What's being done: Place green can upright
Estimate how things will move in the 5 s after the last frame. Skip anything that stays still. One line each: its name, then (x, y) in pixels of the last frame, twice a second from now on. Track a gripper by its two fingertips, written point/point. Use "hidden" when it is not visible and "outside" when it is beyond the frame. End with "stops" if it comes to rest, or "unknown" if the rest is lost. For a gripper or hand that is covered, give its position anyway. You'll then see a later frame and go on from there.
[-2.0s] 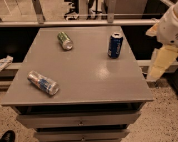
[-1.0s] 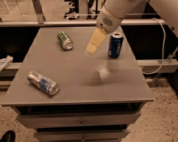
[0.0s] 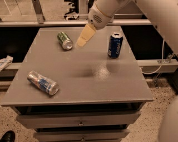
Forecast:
green can: (65, 40) (65, 40) (65, 40) (65, 40) (65, 40) (65, 40) (66, 40) (67, 39) (66, 38) (66, 31) (66, 22)
robot gripper: (77, 47)/(90, 24) (67, 43)/(84, 25) (61, 42)/(82, 27) (58, 40)/(82, 29) (55, 40)/(80, 29) (54, 43)/(79, 30) (56, 43)/(75, 32) (59, 42)/(71, 34) (59, 41)/(69, 34) (58, 33)/(69, 26) (58, 23)/(68, 16)

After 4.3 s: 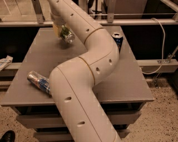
green can: (66, 34) (66, 25) (68, 21) (70, 19) (69, 20) (67, 21) (63, 23) (60, 25) (58, 24) (55, 25) (50, 36)
robot gripper: (59, 36)/(69, 29) (58, 26)/(69, 20) (59, 20)/(70, 14) (60, 18)/(70, 12) (59, 18)/(70, 12) (57, 19)/(68, 13) (53, 20)/(64, 15) (50, 21)/(61, 16) (48, 20)/(60, 15) (45, 22)/(57, 17) (40, 34)/(53, 27)

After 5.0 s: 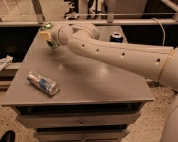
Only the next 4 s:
green can: (50, 36) (52, 38) (57, 37) (61, 37) (64, 37) (68, 39) (71, 41) (72, 41) (74, 42)
robot gripper: (40, 34)/(53, 27) (43, 36)/(56, 28) (48, 35)/(60, 27) (53, 34)/(65, 26) (56, 35)/(69, 27) (60, 37)/(72, 29) (63, 39)/(75, 31) (62, 42)/(79, 31) (62, 45)/(89, 29)

